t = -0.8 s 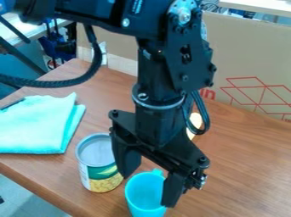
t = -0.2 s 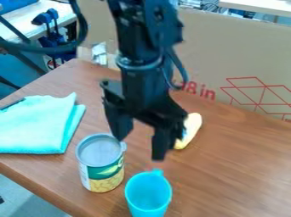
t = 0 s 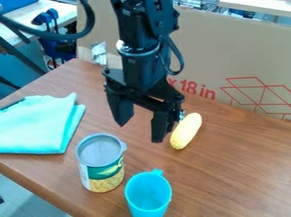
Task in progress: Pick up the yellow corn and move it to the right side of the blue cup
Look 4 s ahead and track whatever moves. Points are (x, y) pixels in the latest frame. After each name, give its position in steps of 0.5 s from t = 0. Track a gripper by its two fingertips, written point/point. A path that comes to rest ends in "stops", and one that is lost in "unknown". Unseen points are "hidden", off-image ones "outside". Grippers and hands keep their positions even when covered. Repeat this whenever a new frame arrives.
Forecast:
yellow corn: (186, 131) (186, 131) (186, 131) (186, 131) (187, 125) (196, 118) (227, 125) (244, 146) (260, 167)
black robot gripper: (121, 126)/(156, 142) (147, 119)/(179, 132) (164, 119)/(193, 129) (167, 129)/(195, 138) (171, 128)/(196, 136) (183, 123)/(205, 132) (211, 130)/(237, 140) (226, 150)/(255, 163) (241, 170)/(273, 185)

